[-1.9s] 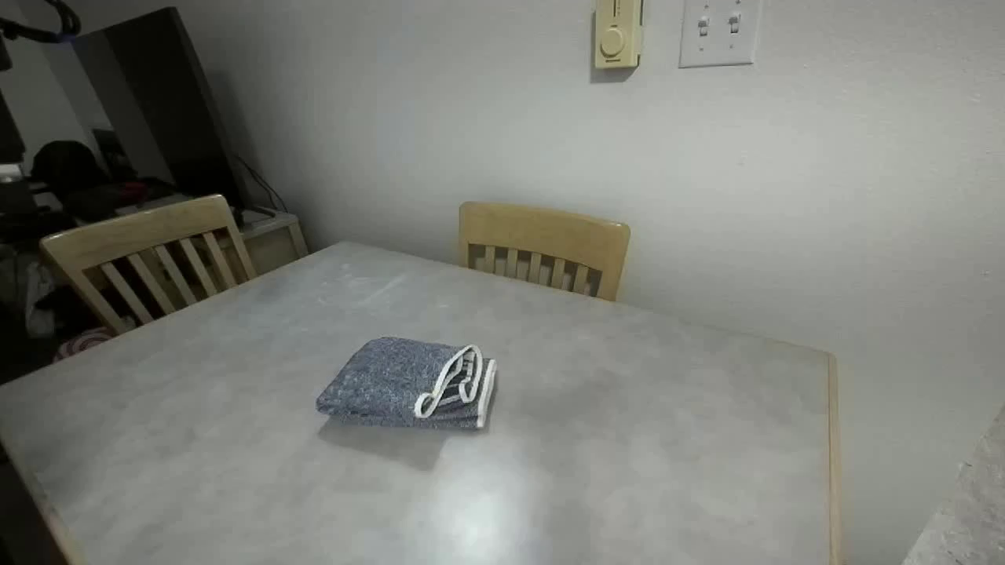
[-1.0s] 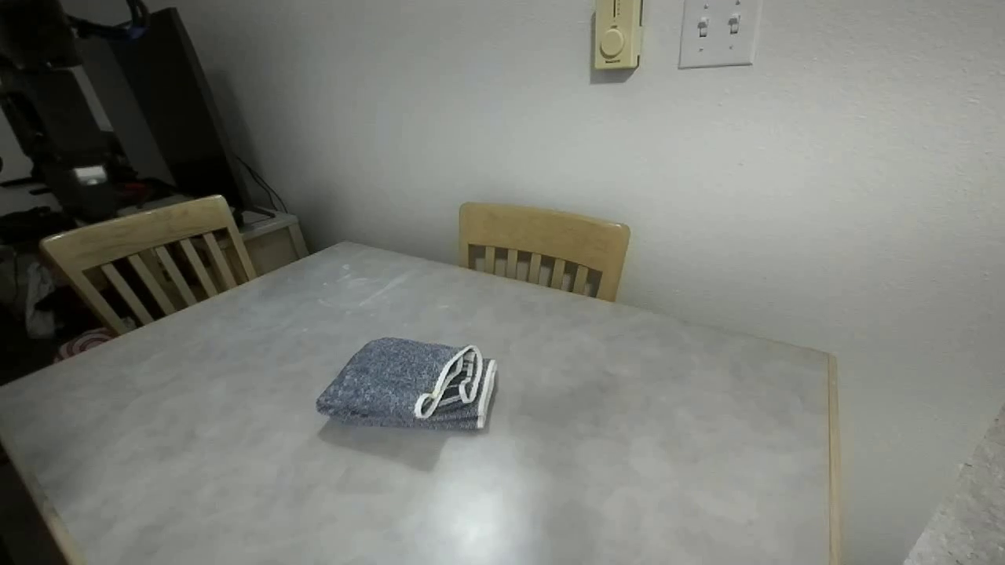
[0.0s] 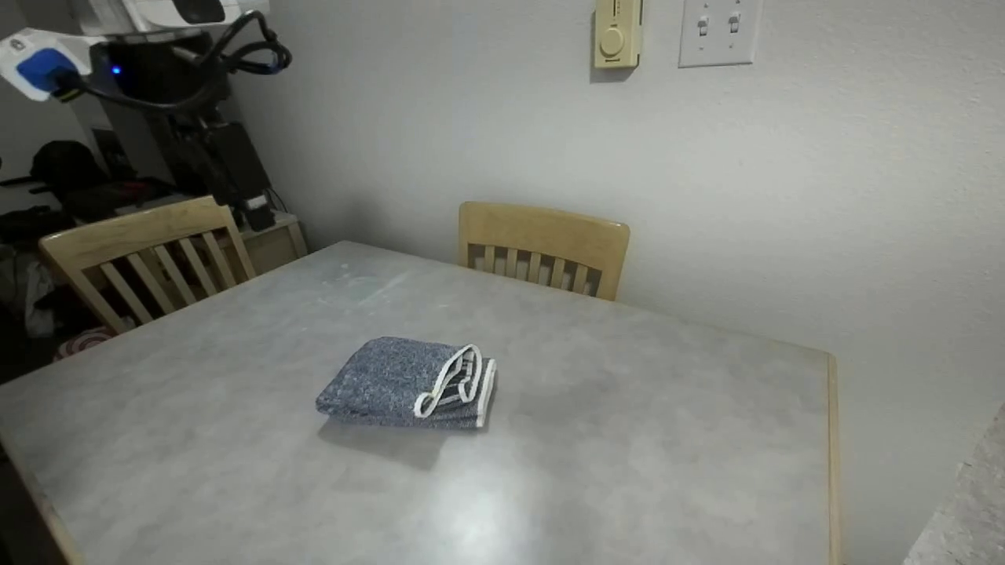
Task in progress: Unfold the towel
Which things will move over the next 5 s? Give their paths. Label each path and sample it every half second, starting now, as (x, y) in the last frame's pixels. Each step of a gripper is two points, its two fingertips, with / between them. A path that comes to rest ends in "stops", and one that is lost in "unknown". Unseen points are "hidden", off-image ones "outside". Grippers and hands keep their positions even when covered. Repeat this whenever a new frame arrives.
gripper: (266, 223)/(231, 202) (285, 234)/(249, 210) (325, 250)/(298, 217) (383, 308)/(365, 267) (391, 327)/(371, 285) (406, 355)/(373, 321) (417, 362)/(380, 331) (436, 373)/(400, 337) (440, 393)/(405, 349) (440, 414)/(407, 366) (437, 421)/(405, 373)

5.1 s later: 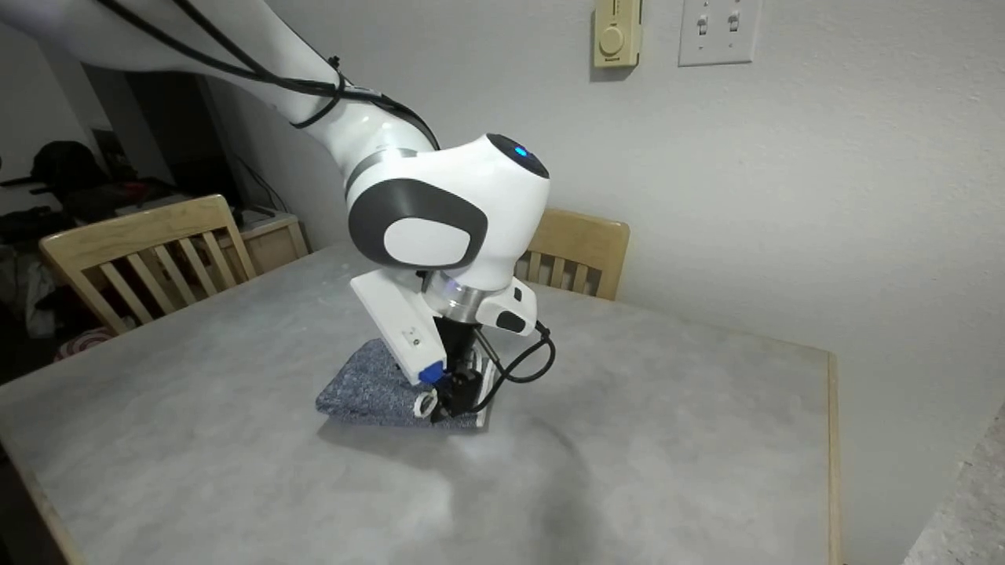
blue-gray towel with white trim: (408, 385) (408, 385) (408, 385) (408, 385) (404, 380) (389, 372) (376, 365) (364, 363) (353, 374) (348, 381) (338, 382)
gripper: (437, 421)/(404, 373) (436, 423)/(404, 376) (418, 421)/(401, 394) (403, 390)/(401, 386) (378, 354)/(376, 352) (345, 331)/(342, 331) (321, 321)/(316, 321) (294, 317)/(290, 318) (269, 365)/(264, 366) (250, 378)/(245, 378) (242, 371)/(233, 371)

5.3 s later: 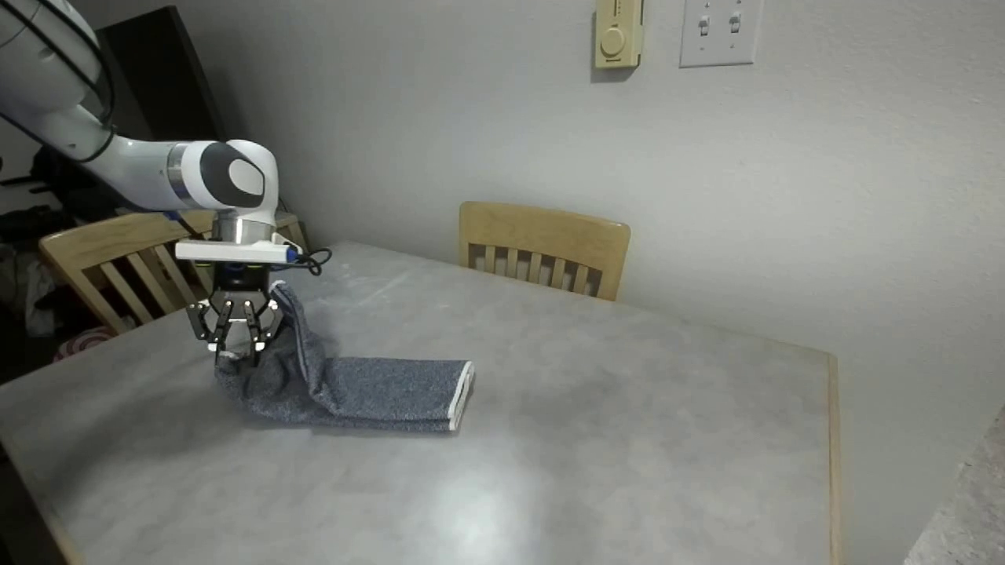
gripper: (252, 366)/(224, 367) (275, 351)/(221, 356) (282, 323)/(233, 333) (308, 300)/(270, 312) (323, 294)/(301, 302) (328, 294)/(324, 296) (328, 291)/(328, 291) (322, 285)/(322, 285) (318, 296)/(318, 296) (335, 334)/(335, 333) (329, 345)/(329, 345)

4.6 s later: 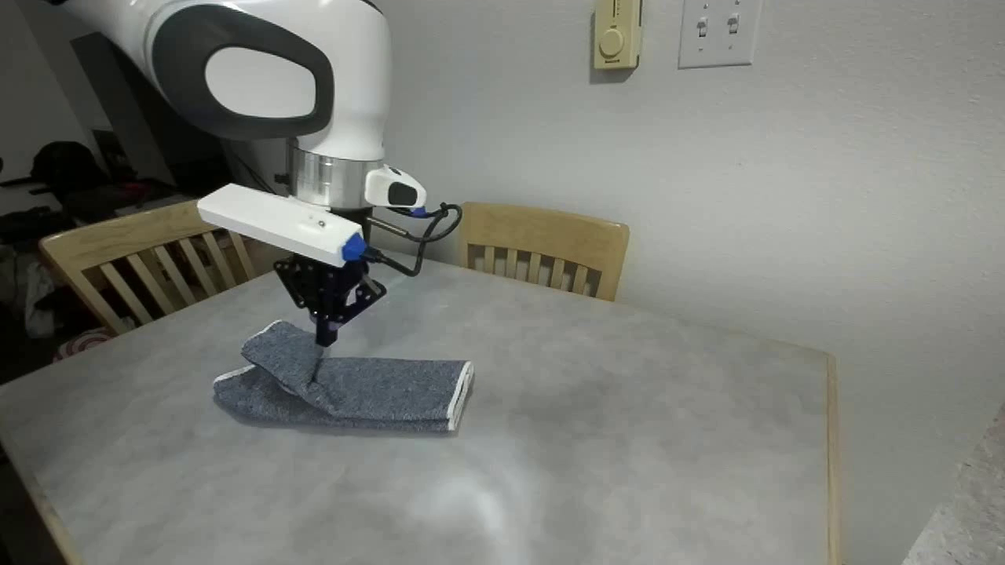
gripper: (329, 342)/(329, 342) (331, 346)/(328, 345) (327, 349)/(289, 336) (322, 348)/(259, 339) (322, 360)/(261, 361) (304, 365)/(273, 364) (272, 369)/(270, 369) (280, 375)/(272, 375) (308, 372)/(266, 373) (332, 343)/(322, 344) (370, 354)/(370, 354)

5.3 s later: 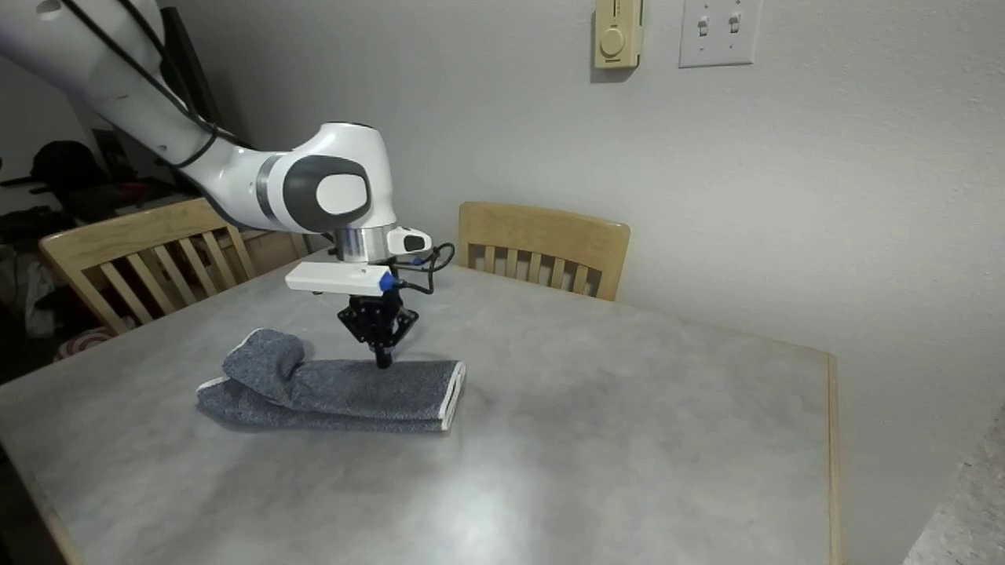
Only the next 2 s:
blue-gray towel with white trim: (327, 388) (332, 391) (351, 396) stops
gripper: (386, 365)/(385, 365) (398, 373)/(398, 373) (439, 382)/(438, 382) (433, 378)/(431, 377) (367, 362)/(341, 352)

